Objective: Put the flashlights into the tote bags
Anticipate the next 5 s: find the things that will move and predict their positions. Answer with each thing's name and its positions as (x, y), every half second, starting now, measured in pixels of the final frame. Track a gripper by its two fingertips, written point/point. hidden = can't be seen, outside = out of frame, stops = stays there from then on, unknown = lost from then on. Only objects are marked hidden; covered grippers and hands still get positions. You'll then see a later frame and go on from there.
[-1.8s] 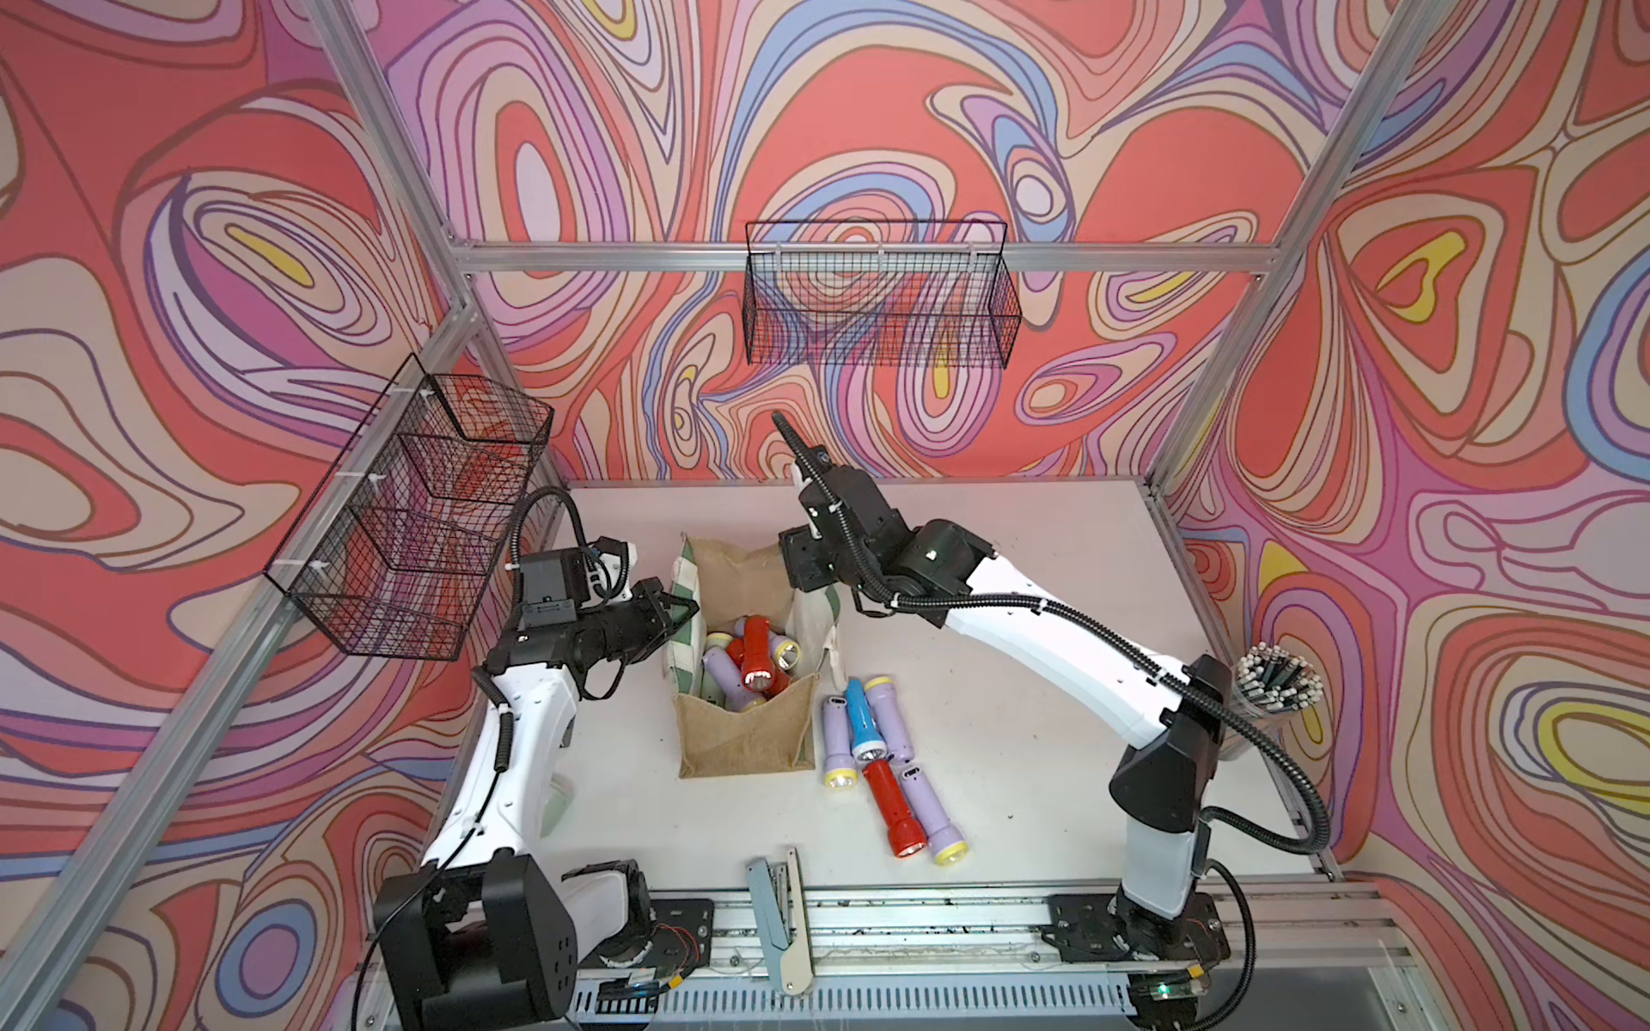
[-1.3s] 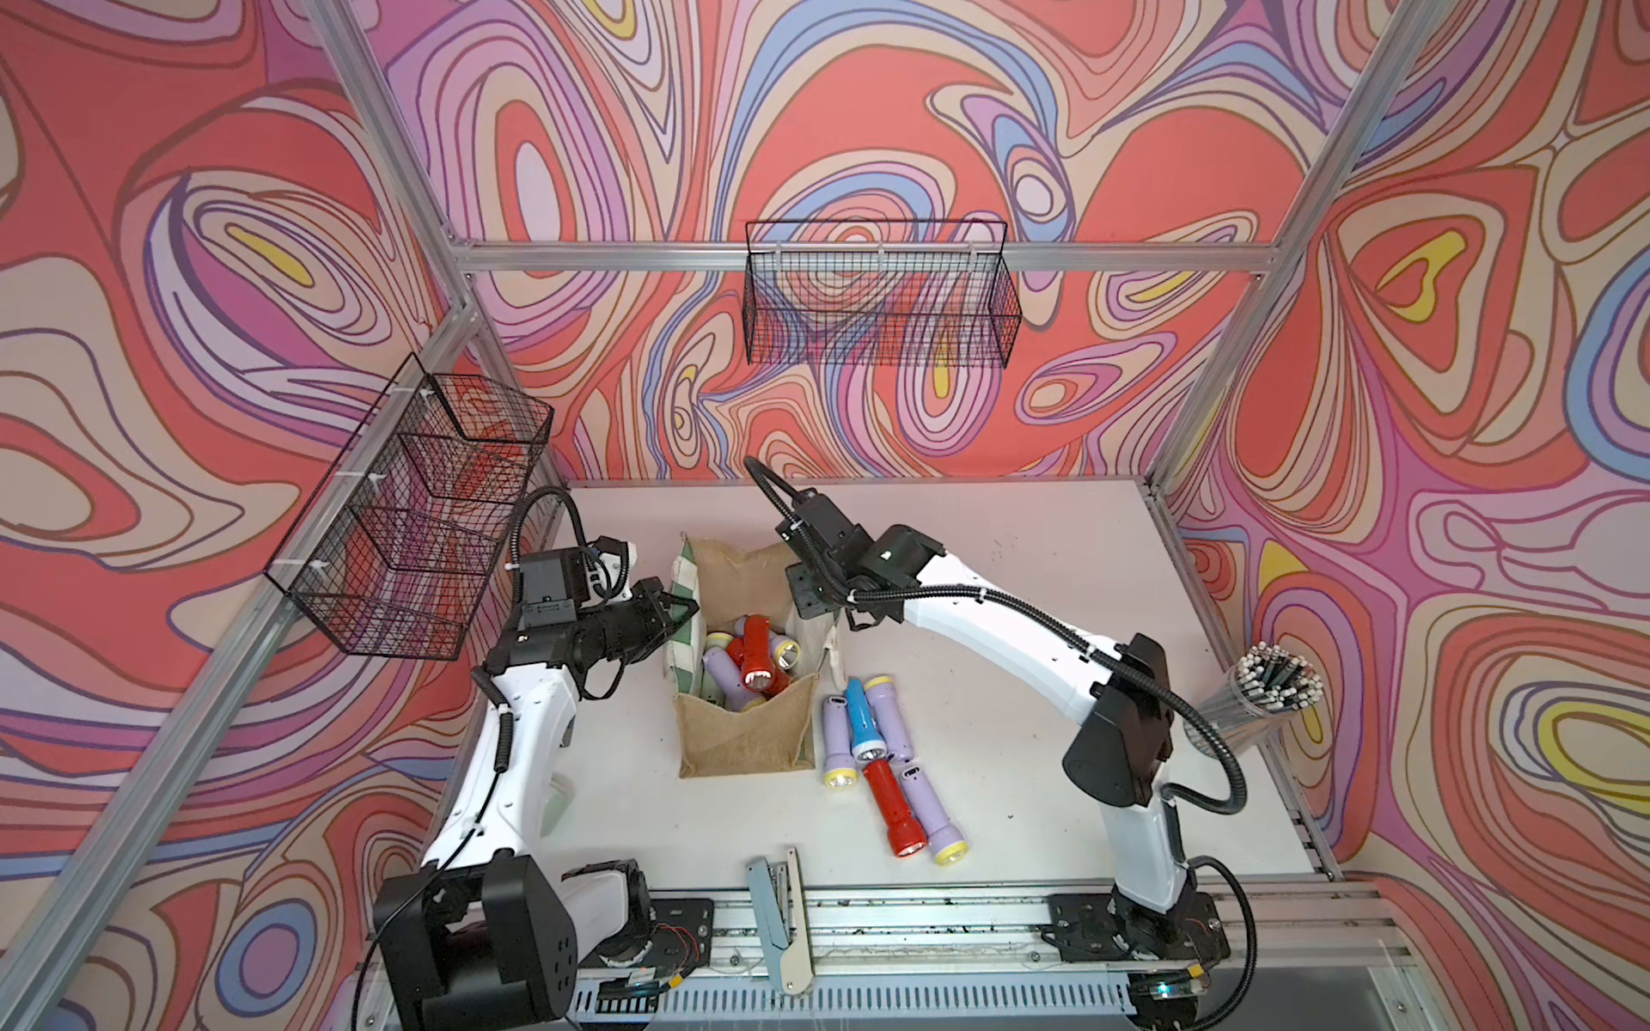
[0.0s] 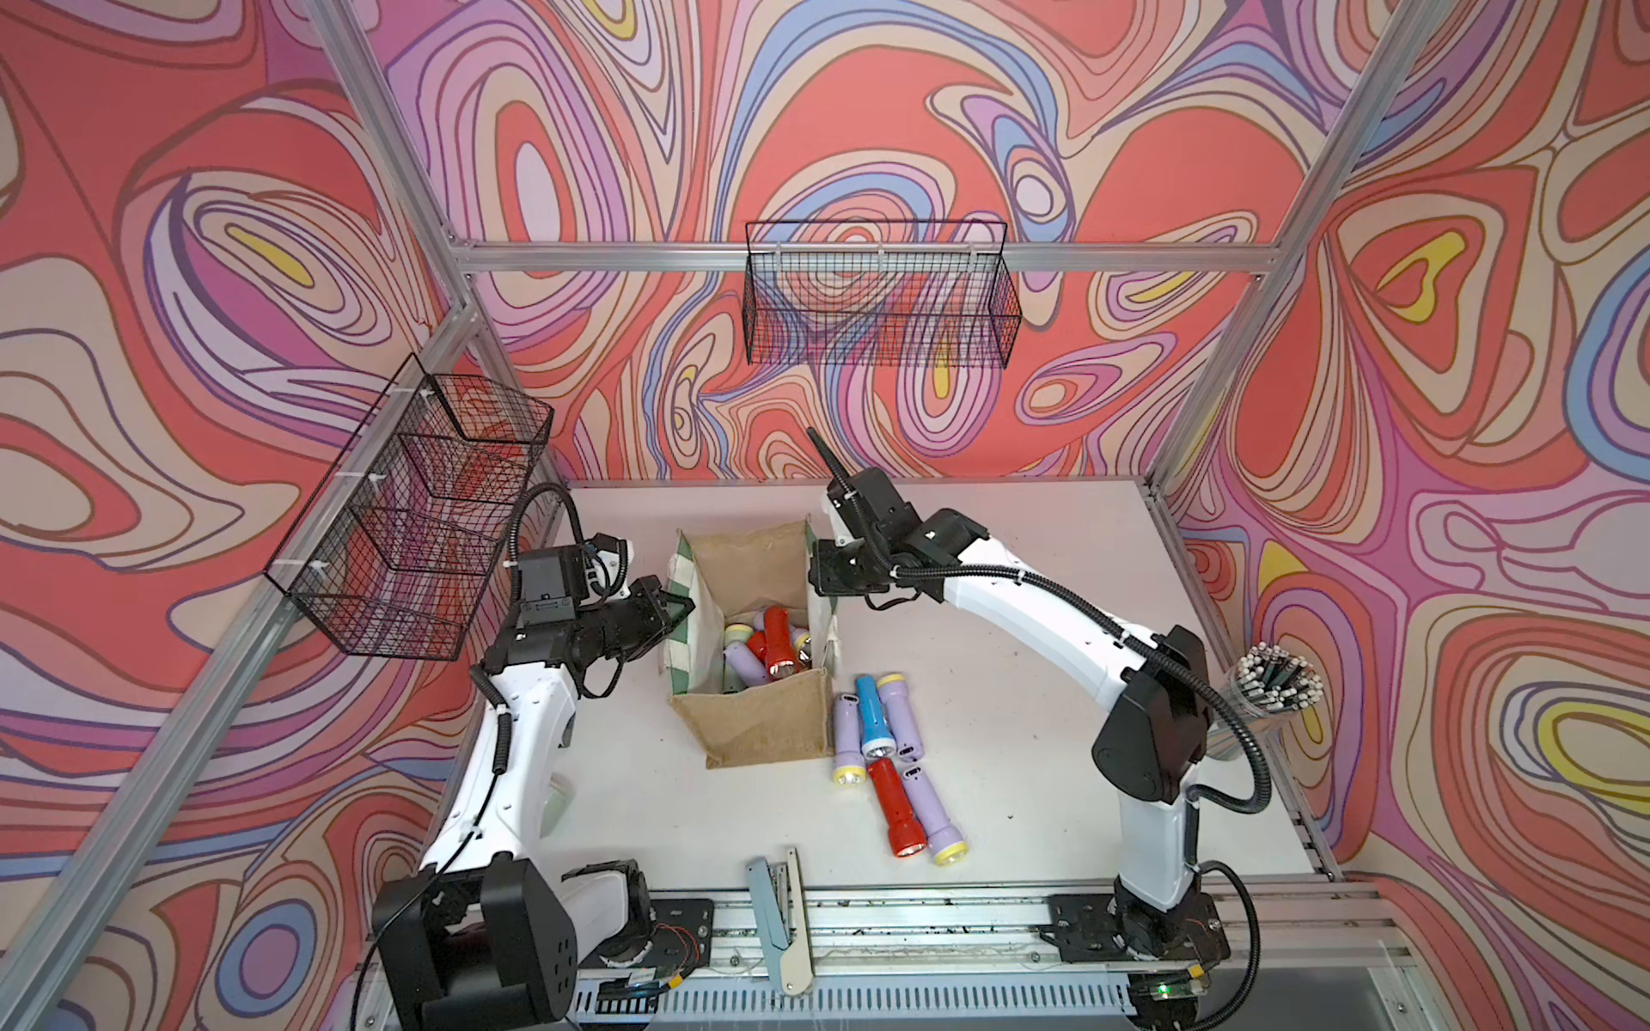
purple flashlight: (900, 714) (938, 709) (938, 709) (938, 709) (938, 709) (938, 709) hidden hidden hidden (829, 510) (723, 589)
robot's right gripper: (810, 576)/(817, 576) (804, 561)/(838, 563) (928, 543)/(970, 550) (951, 651)/(986, 654) (942, 701)/(973, 707) (927, 735)/(958, 734) (936, 737)/(957, 736) (946, 714)/(969, 712) (929, 564)/(954, 563) (807, 542)/(829, 537) (694, 643)/(712, 640)

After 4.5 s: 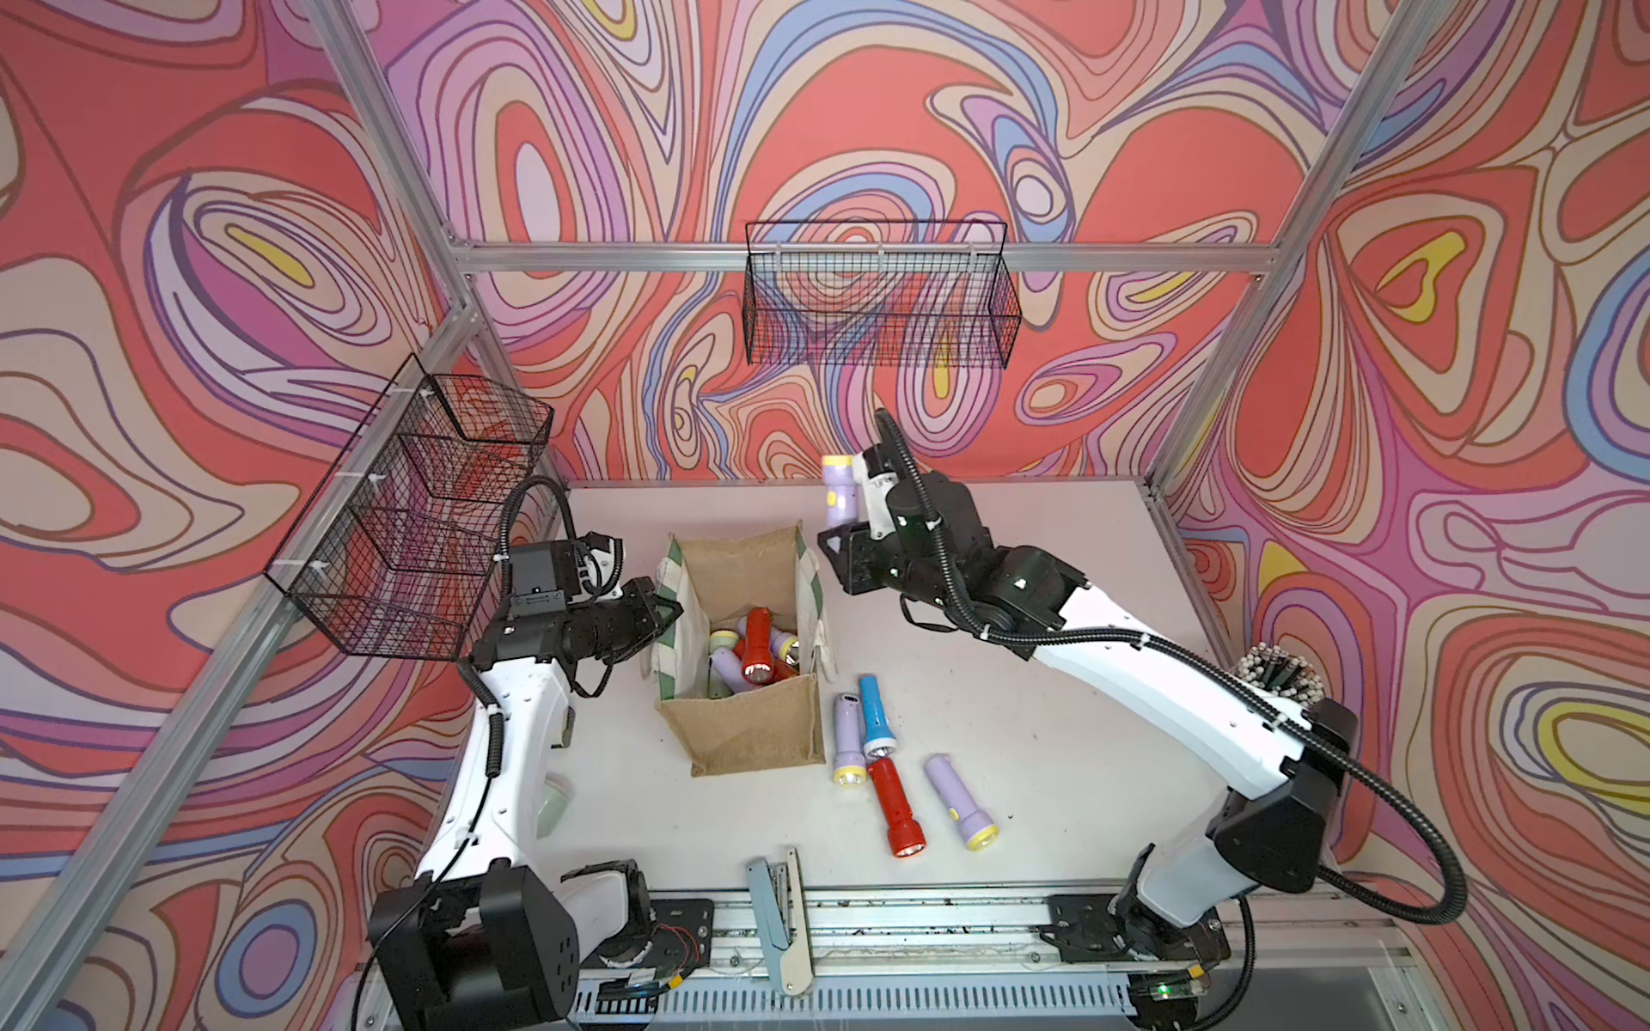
purple flashlight: (843, 505) (726, 583) (712, 636) (720, 651) (727, 660) (734, 664) stops
robot's right gripper: (820, 539)/(843, 534) (695, 638)/(713, 635) (700, 675)/(720, 674) (717, 675)/(737, 673) (741, 669)/(762, 665) (749, 665)/(770, 660) (767, 660)/(788, 655) (757, 662)/(784, 654) (748, 639)/(780, 628) (770, 591)/(804, 577) (828, 584)/(870, 568)

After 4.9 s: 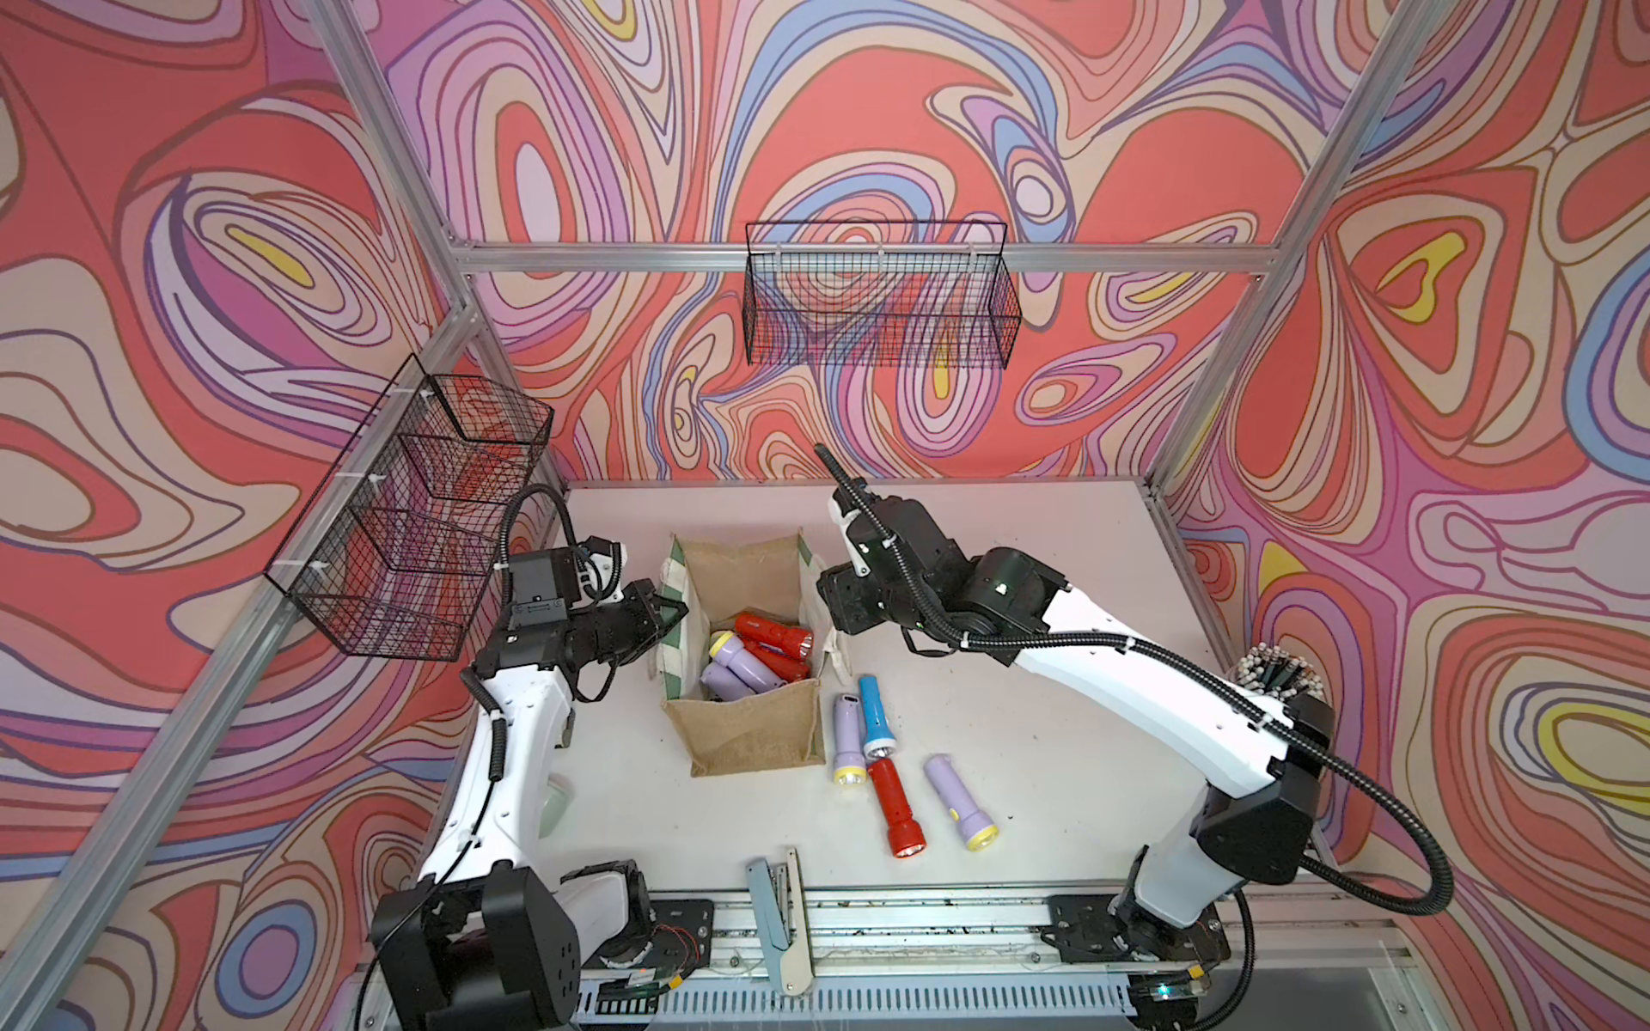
purple flashlight: (959, 802) (959, 802) (959, 802) (959, 802) (959, 802) (959, 802) (967, 802) (967, 789) (947, 715) (903, 622) (837, 572)
robot's right gripper: (820, 586)/(861, 570) (893, 618)/(940, 606) (943, 672)/(983, 669) (954, 744)/(989, 737) (942, 780)/(977, 769) (930, 784)/(964, 771) (940, 789)/(967, 779) (944, 771)/(965, 764) (927, 712)/(949, 706) (879, 593)/(902, 587) (817, 545)/(839, 540)

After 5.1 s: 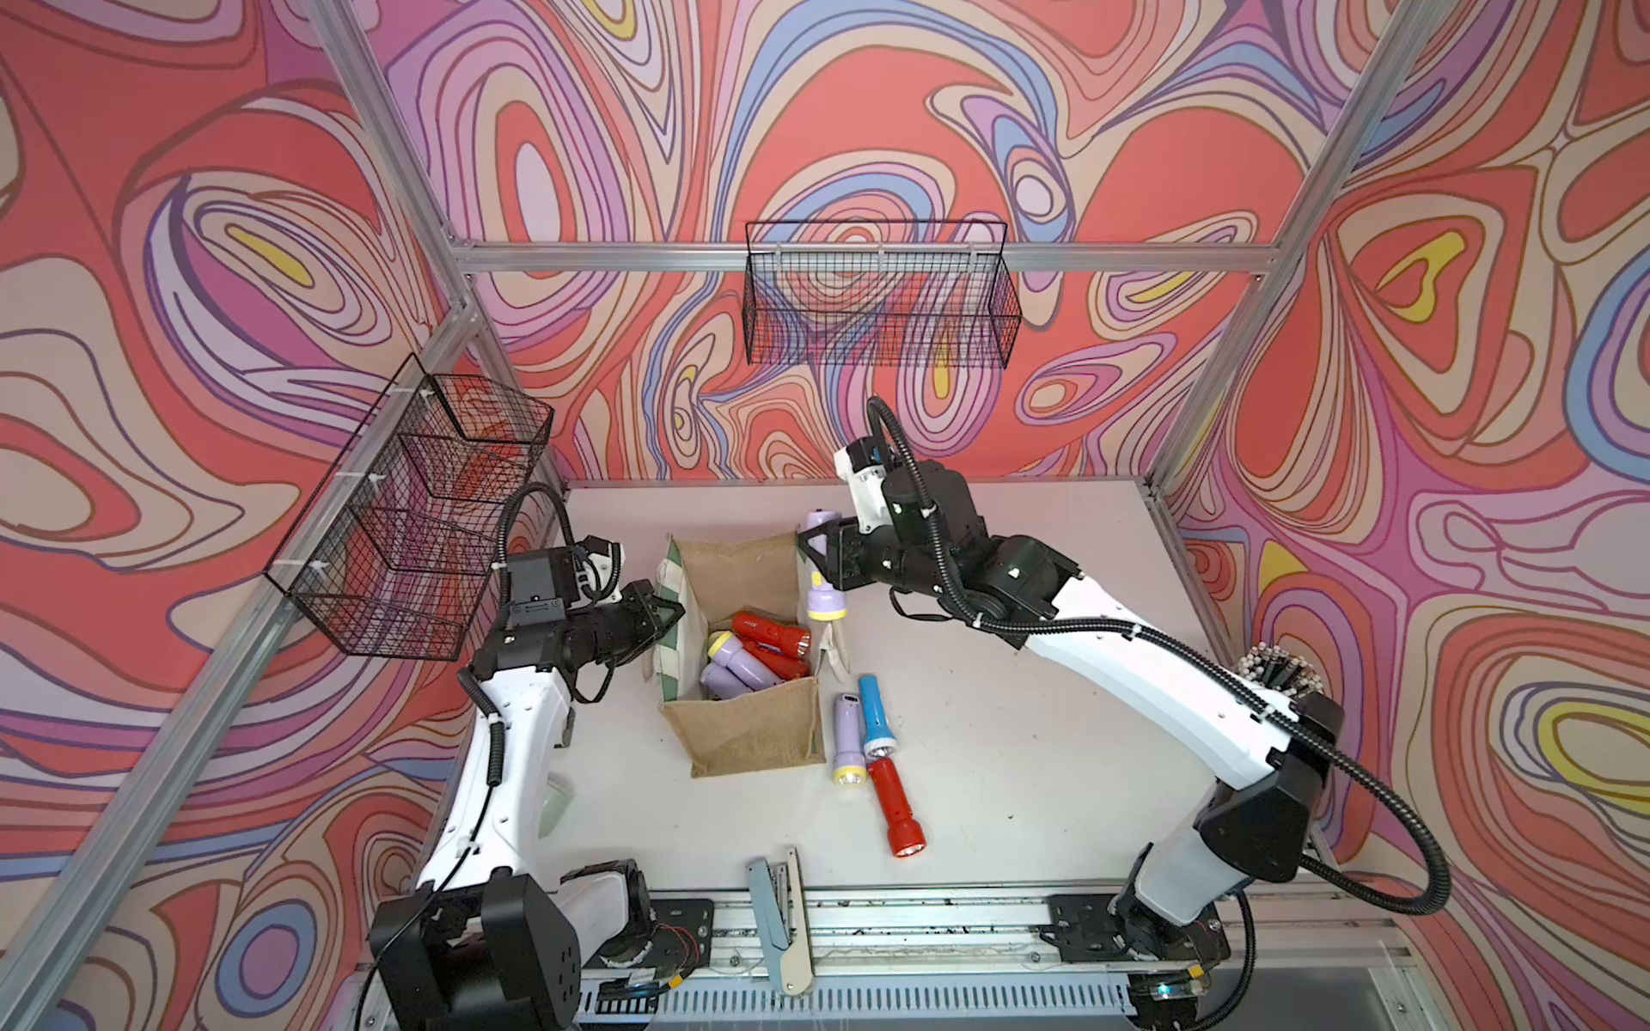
purple flashlight: (822, 564) (754, 597) (730, 638) (731, 656) stops
robot's right gripper: (801, 539)/(822, 535) (730, 574)/(747, 575) (701, 619)/(718, 621) (720, 648)/(739, 647) (732, 647)/(752, 644) (744, 655)/(772, 645) (752, 649)/(786, 632) (760, 609)/(798, 590) (800, 565)/(836, 550) (881, 583)/(918, 573) (905, 637)/(940, 639)

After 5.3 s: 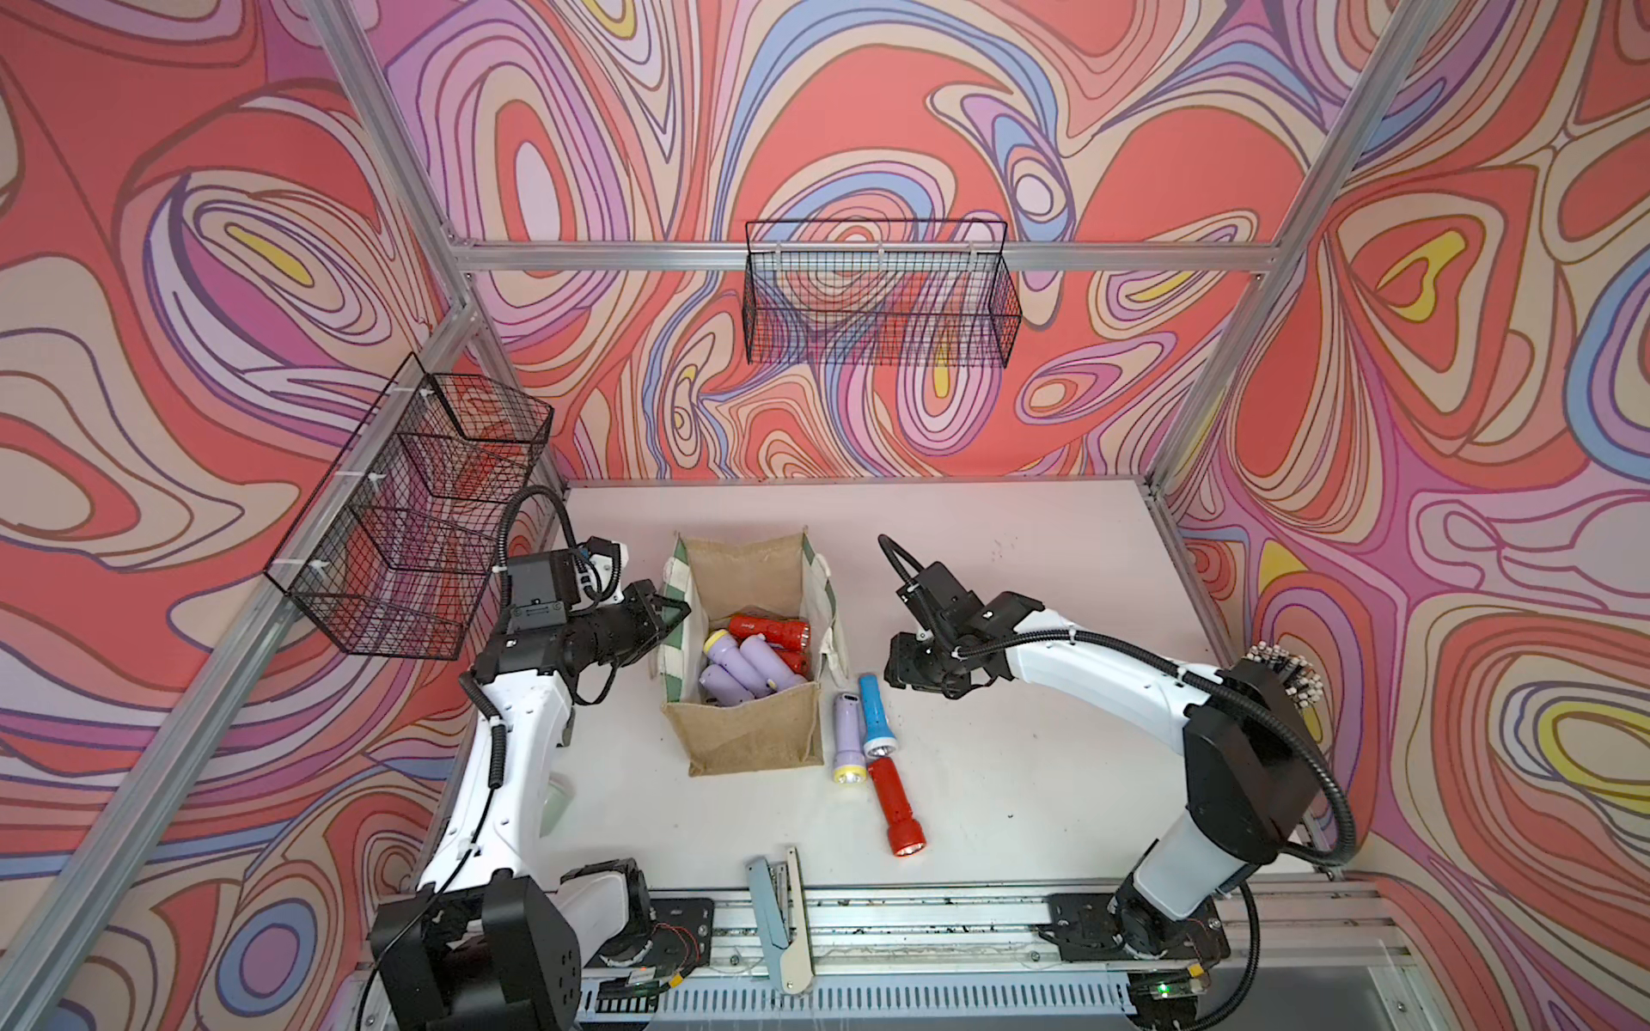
blue flashlight: (874, 714) (874, 714) (877, 714) (883, 715) (890, 717) (913, 687) (936, 658) (939, 588) (889, 550) (794, 571) (739, 630)
robot's right gripper: (887, 675)/(919, 680) (871, 698)/(901, 701) (862, 693)/(892, 695) (866, 704)/(893, 702) (876, 704)/(893, 702) (901, 695)/(918, 693) (929, 652)/(946, 649) (932, 560)/(951, 558) (876, 521)/(894, 520) (763, 540)/(778, 537) (707, 615)/(721, 612)

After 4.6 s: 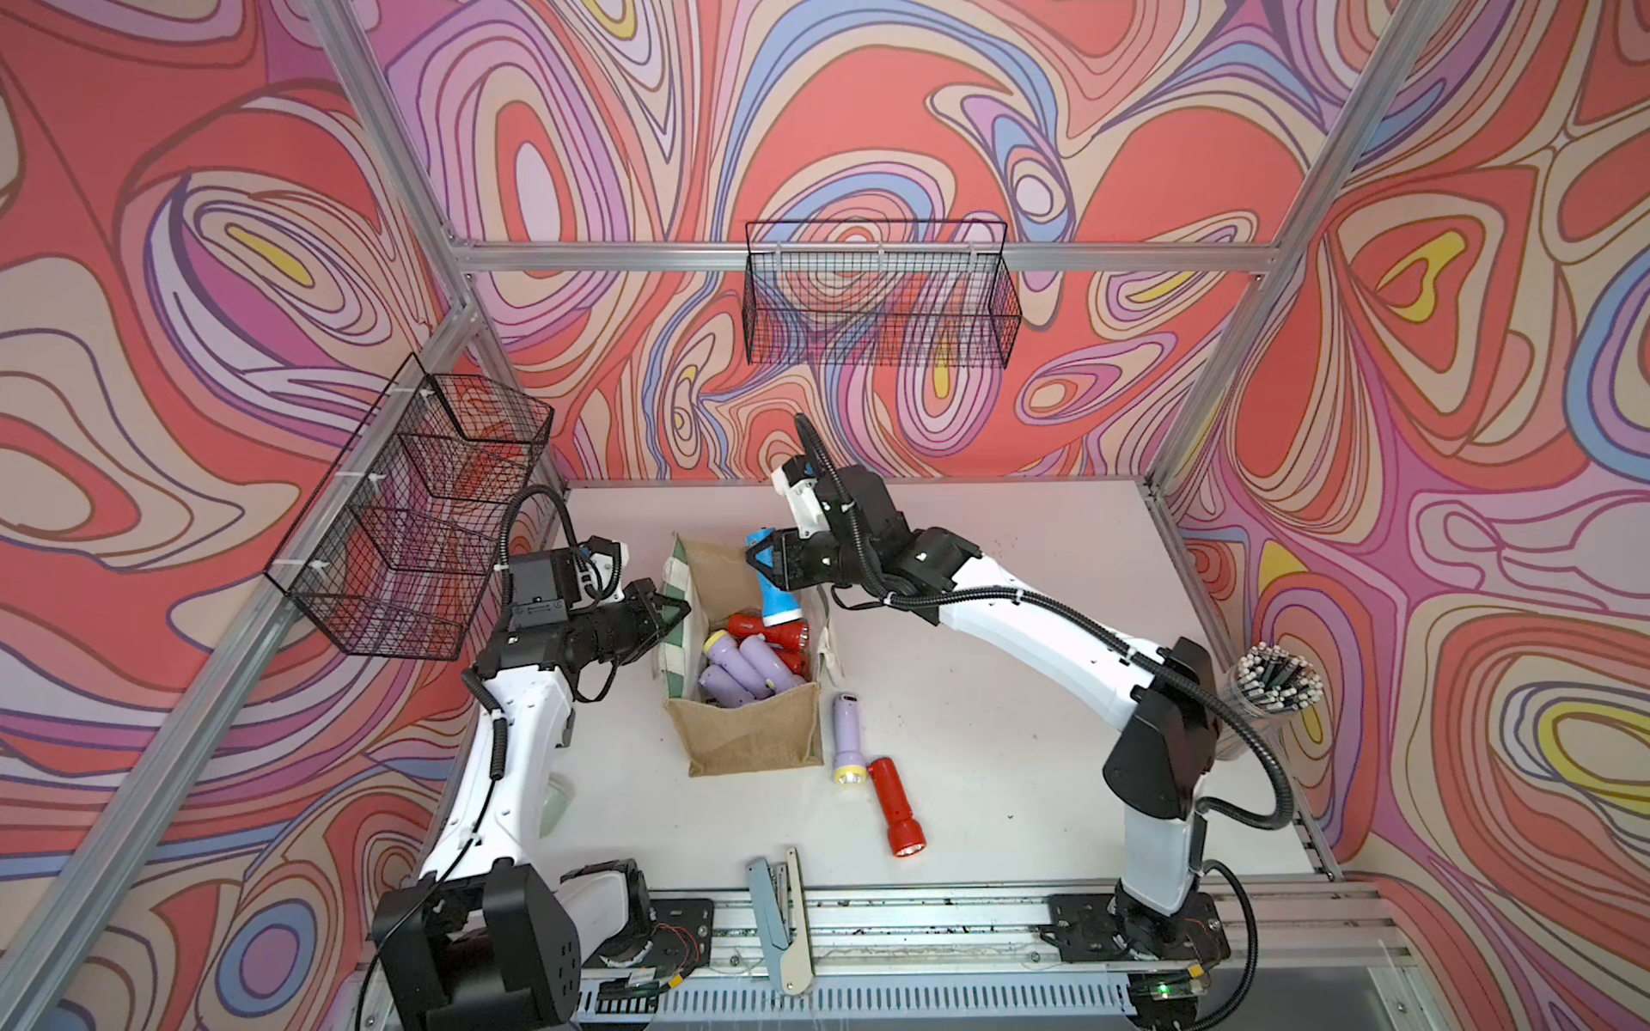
blue flashlight: (774, 577) (730, 643) (746, 657) (757, 660) (741, 668) (717, 680) stops
robot's right gripper: (748, 556)/(763, 553) (701, 625)/(716, 621) (728, 645)/(744, 642) (739, 641)/(755, 639) (723, 644)/(739, 642) (690, 668)/(714, 665) (687, 669)/(724, 662) (698, 610)/(740, 597) (760, 580)/(800, 565) (886, 612)/(927, 604) (905, 737)/(942, 733)

